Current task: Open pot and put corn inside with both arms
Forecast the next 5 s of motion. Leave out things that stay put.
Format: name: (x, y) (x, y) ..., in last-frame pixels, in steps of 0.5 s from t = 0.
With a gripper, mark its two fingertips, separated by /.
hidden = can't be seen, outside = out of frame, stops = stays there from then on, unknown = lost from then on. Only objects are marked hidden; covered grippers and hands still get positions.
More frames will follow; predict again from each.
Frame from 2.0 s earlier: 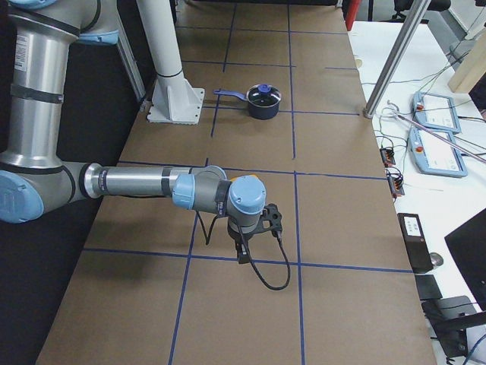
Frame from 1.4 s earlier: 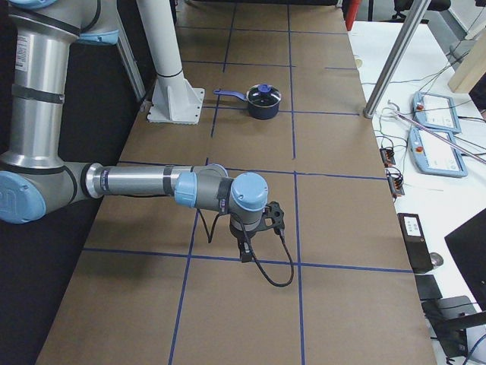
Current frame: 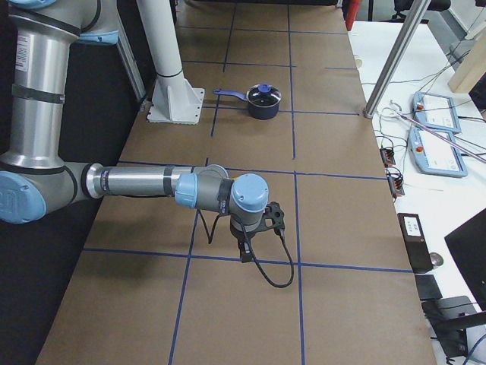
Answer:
robot's left gripper: outside/(269, 4) outside/(269, 4) outside/(269, 5) (274, 11)/(271, 16) (270, 37)/(268, 43) (266, 62)/(263, 71) (267, 81)/(266, 91) (268, 84)/(267, 95) (265, 87)/(265, 98) (264, 90)/(264, 98) (268, 82)/(268, 89)

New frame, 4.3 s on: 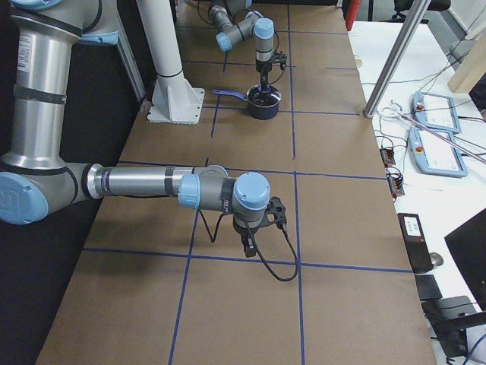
glass lid with blue knob: (264, 94) (263, 92) (262, 84) (261, 76) stops
robot's left gripper: (264, 88)/(264, 99) (265, 88)/(265, 95) (267, 65)/(266, 71) (263, 59)/(261, 66) (260, 66)/(259, 72) (259, 68)/(258, 74) (261, 63)/(259, 72) (266, 43)/(264, 50) (268, 31)/(265, 38) stops
robot's right gripper: (241, 224)/(247, 251) (241, 224)/(247, 251) (241, 224)/(248, 250) (242, 223)/(248, 250) (241, 223)/(248, 249) (241, 219)/(248, 245) (244, 206)/(250, 230) (250, 179)/(254, 201) (246, 173)/(249, 192) (240, 173)/(243, 190) (241, 176)/(243, 192)

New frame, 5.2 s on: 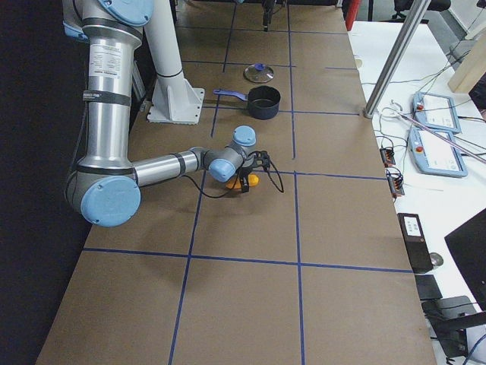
yellow corn cob: (243, 182) (243, 176) (250, 134) (256, 98) (259, 100) (261, 102) stops
robot's left gripper: (267, 29)/(265, 36) (267, 29)/(265, 36) (267, 28)/(265, 35) (267, 28)/(265, 35) (267, 28)/(265, 35) (267, 28)/(265, 35) (268, 25)/(264, 32) (271, 9)/(266, 16) outside/(267, 1) stops
robot's right gripper: (242, 176)/(245, 192) (243, 175)/(245, 183) (254, 131)/(255, 138) (258, 94)/(257, 100) (260, 93)/(259, 99) (261, 92)/(260, 101) (263, 100)/(260, 116) (264, 149)/(265, 169) (247, 202)/(252, 226) (245, 210)/(251, 235) (244, 211)/(249, 236)

